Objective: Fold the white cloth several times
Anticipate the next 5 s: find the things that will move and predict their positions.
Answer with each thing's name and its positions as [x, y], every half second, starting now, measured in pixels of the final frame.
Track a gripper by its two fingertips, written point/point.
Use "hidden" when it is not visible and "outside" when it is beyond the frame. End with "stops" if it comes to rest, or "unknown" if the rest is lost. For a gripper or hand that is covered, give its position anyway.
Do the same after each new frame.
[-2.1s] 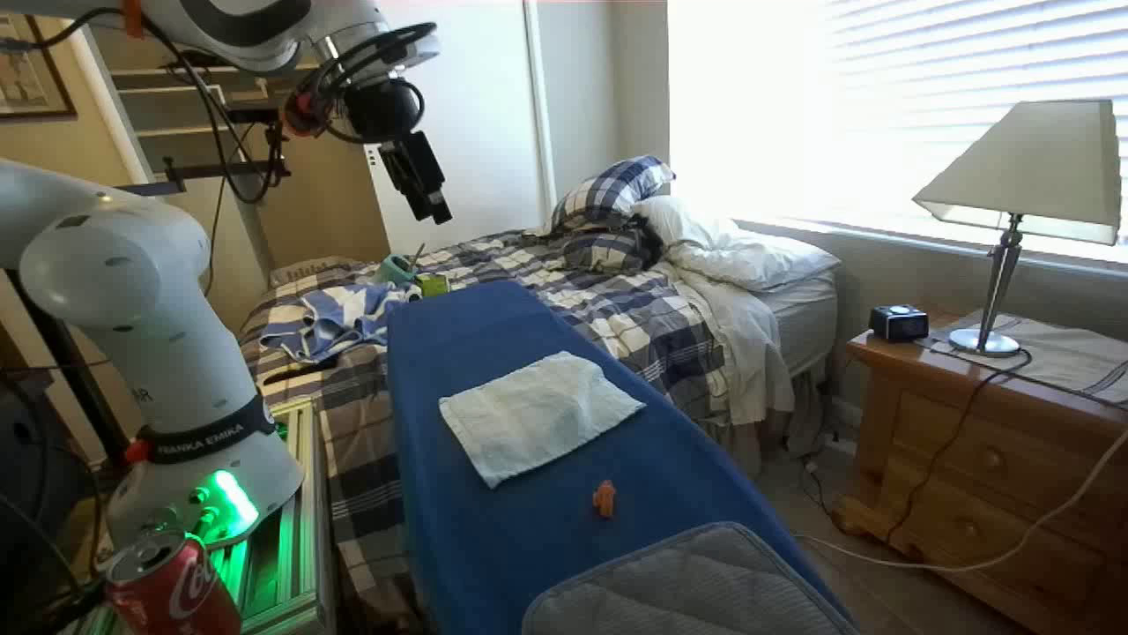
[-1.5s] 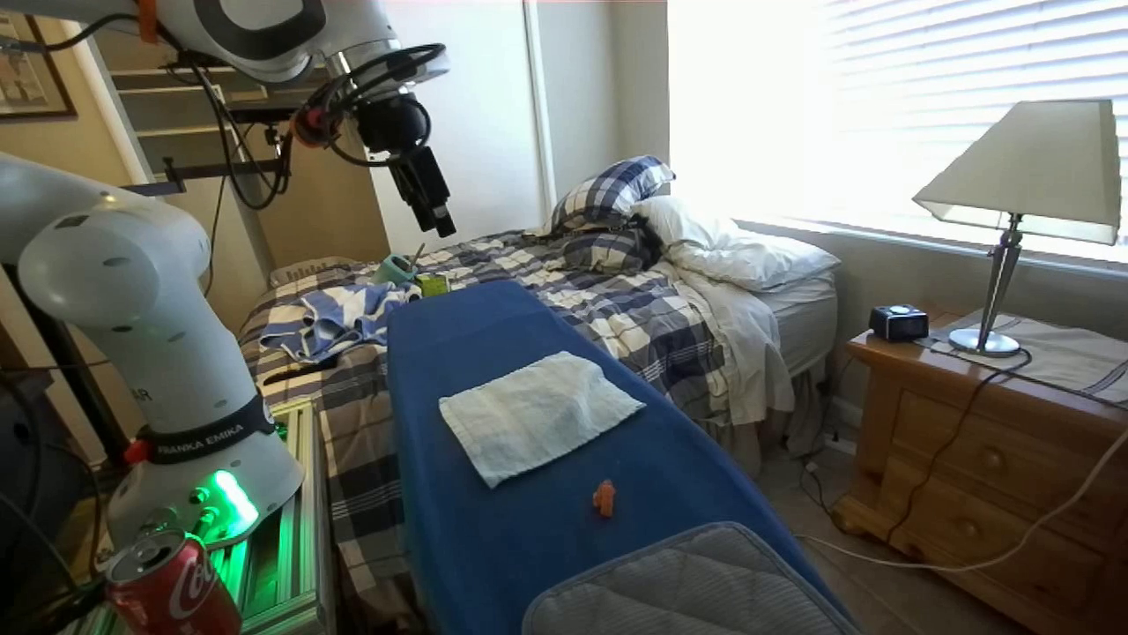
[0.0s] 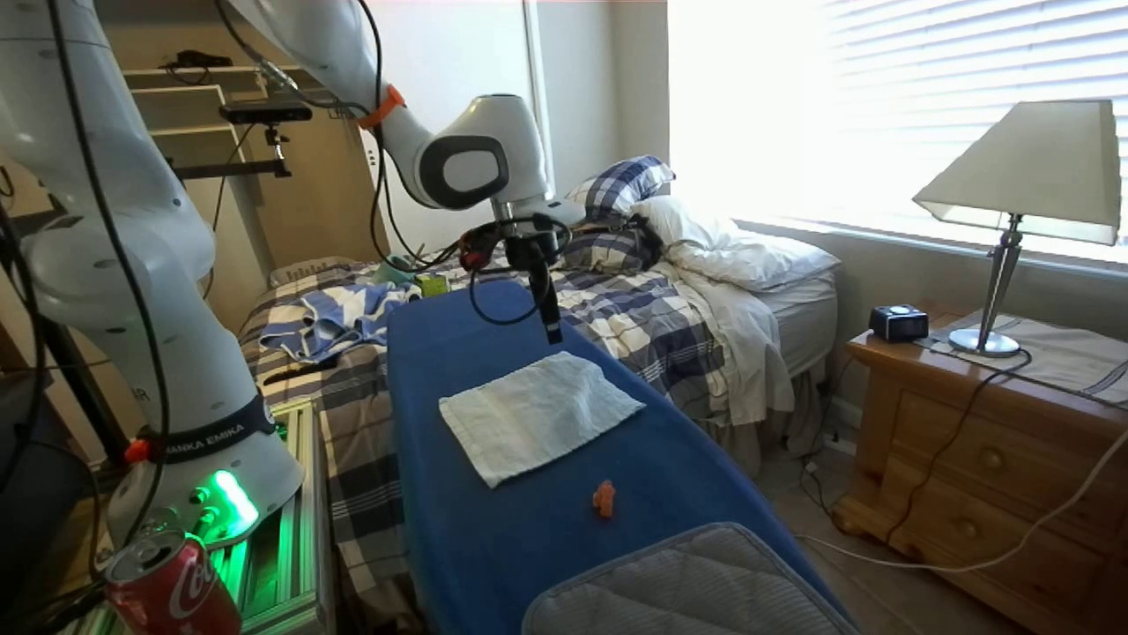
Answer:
gripper: [555, 340]/[548, 321] [560, 359]/[556, 345] [565, 358]/[564, 354] [568, 354]/[568, 353] [562, 347]/[562, 346] [548, 356]/[548, 355] [532, 379]/[532, 378] [530, 391]/[531, 389] [519, 406]/[520, 405] [510, 415]/[511, 414] [506, 429]/[507, 428]

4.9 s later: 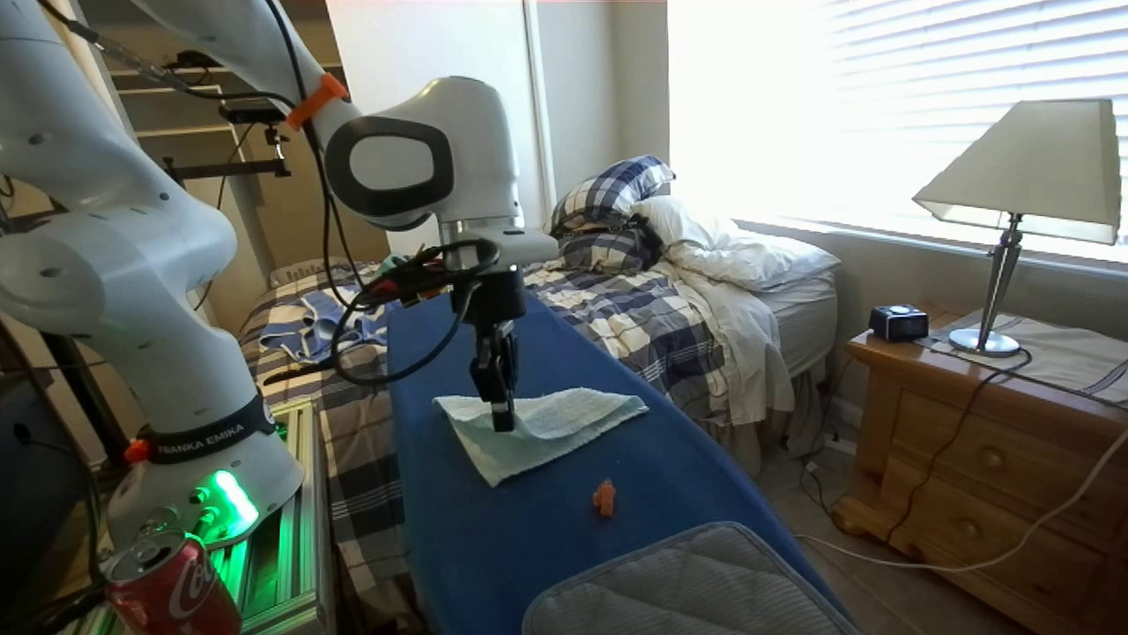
gripper: [506, 428]/[507, 426] [503, 436]/[506, 430] [508, 428]/[516, 407] [508, 389]/[517, 364] [466, 384]/[483, 359] [452, 387]/[471, 362] [446, 395]/[467, 369] [440, 411]/[460, 385] [446, 413]/[459, 394] [456, 403]/[459, 399] [473, 383]/[473, 382]

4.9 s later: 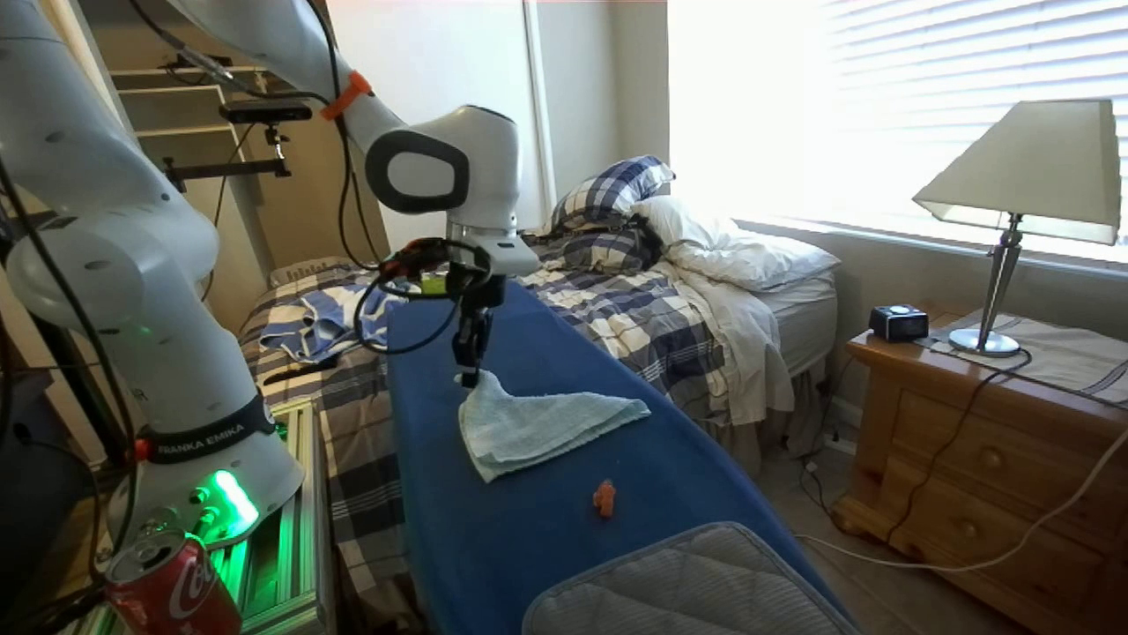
gripper: [470, 386]/[471, 385] [486, 367]/[487, 366] [505, 368]/[506, 367] [526, 366]/[527, 365] [540, 377]/[540, 376] [549, 388]/[551, 383] [554, 396]/[559, 375] [555, 401]/[563, 371] [556, 406]/[563, 374] [533, 412]/[534, 381] [516, 424]/[501, 394]

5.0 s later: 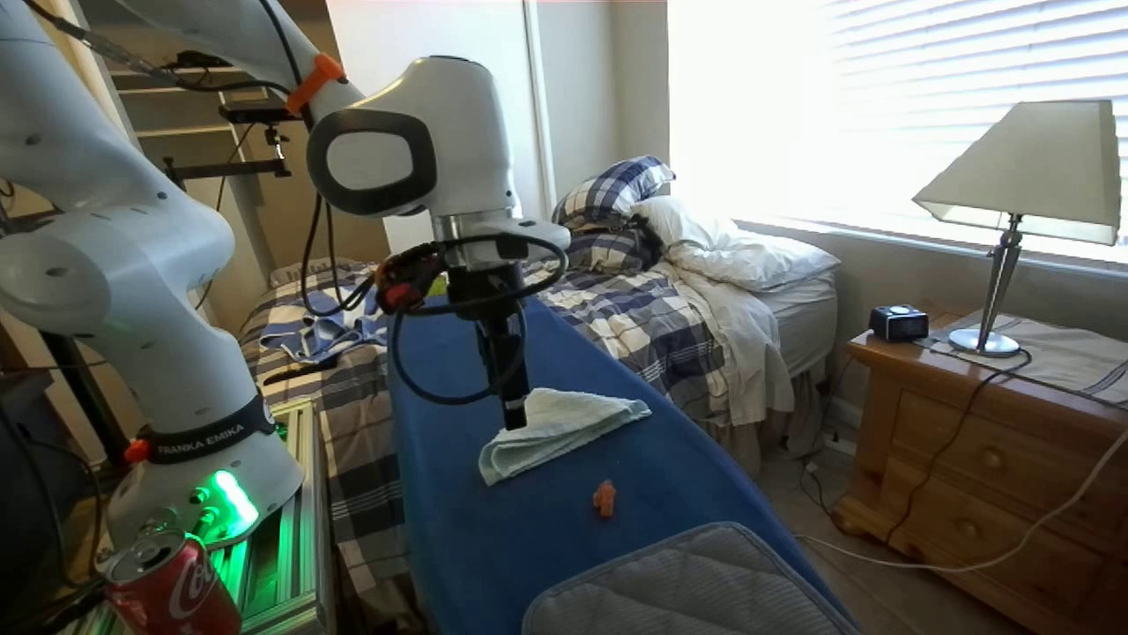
white cloth: [553, 429] [553, 429] [553, 429] [553, 429] [553, 428] [557, 425] [564, 416] [568, 410] [573, 408] [579, 406] [584, 404]
gripper: [516, 424]/[501, 394] [518, 433]/[488, 405] [507, 456]/[476, 425] [496, 474]/[473, 450] [491, 468]/[486, 463] [492, 456]/[490, 455] [502, 420]/[500, 419] [511, 402]/[510, 401] [536, 386]/[536, 385] [559, 379]/[558, 378] [577, 389]/[576, 388]

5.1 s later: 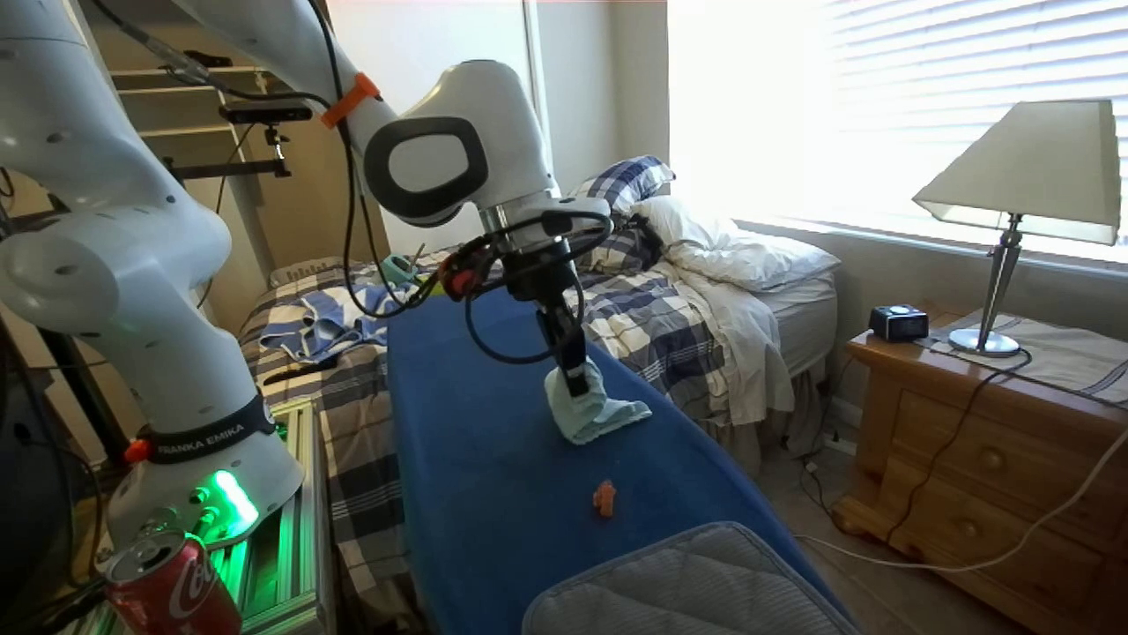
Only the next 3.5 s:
white cloth: [585, 404] [591, 403] [597, 403] [603, 401] stops
gripper: [579, 391]/[578, 390] [600, 398]/[599, 397] [613, 405]/[611, 403] [627, 405]/[612, 394] [637, 397]/[609, 381] [632, 376]/[607, 360] [604, 338]/[587, 322] [579, 295]/[570, 284]

